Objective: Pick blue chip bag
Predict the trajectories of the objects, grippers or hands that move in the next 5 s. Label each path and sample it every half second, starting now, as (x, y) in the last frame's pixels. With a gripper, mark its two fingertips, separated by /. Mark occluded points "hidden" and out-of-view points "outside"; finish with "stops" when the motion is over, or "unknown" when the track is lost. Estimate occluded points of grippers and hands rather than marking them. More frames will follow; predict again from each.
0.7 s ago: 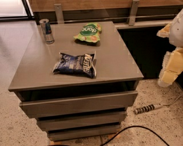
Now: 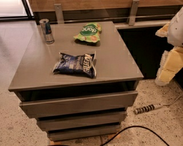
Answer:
robot gripper: (160, 83)/(156, 34) (142, 78)/(146, 37) (132, 74)/(139, 37) (127, 73)/(135, 37) (117, 71)/(126, 37) (102, 69)/(114, 37) (92, 70)/(104, 39) (83, 71)/(95, 40) (75, 71)/(87, 42) (74, 72)/(84, 47) (73, 69)/(77, 57)

